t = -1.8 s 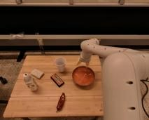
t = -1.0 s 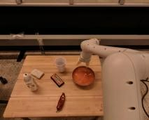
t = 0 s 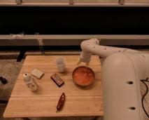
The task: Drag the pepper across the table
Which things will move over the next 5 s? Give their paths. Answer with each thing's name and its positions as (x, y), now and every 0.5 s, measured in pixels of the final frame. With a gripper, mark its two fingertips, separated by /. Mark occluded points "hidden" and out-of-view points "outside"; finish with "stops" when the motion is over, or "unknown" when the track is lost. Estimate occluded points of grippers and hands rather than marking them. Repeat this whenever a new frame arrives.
robot's right gripper: (76, 64)/(87, 66) (76, 64)/(87, 66) (76, 64)/(87, 66) (76, 71)/(88, 71) (72, 79)/(85, 78) (65, 88)/(79, 86) (59, 90)/(73, 89) (58, 92)/(71, 91) (59, 92)/(72, 93) (59, 93)/(72, 93) (57, 93)/(70, 93)

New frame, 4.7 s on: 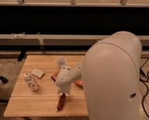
robot's right gripper: (58, 93)/(71, 93) (58, 93)/(71, 93) (57, 95)/(70, 93) (57, 95)/(70, 93) (56, 95)/(69, 93) (56, 96)/(69, 93) (56, 96)/(68, 93) (56, 97)/(69, 93) (59, 96)/(66, 94) (62, 94)/(63, 94) (62, 92)/(63, 92)

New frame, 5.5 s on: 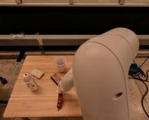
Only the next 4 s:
dark red pepper: (60, 100) (59, 99) (58, 97) (57, 93) (59, 88) (61, 86) (62, 83) (63, 81) (67, 79)
robot's right gripper: (60, 92)/(61, 92) (59, 90)/(60, 90) (58, 88)/(59, 88) (58, 85)/(59, 85) (60, 81)/(61, 81) (62, 78)/(63, 78) (61, 76)/(66, 76) (58, 73)/(71, 74) (58, 72)/(72, 72)

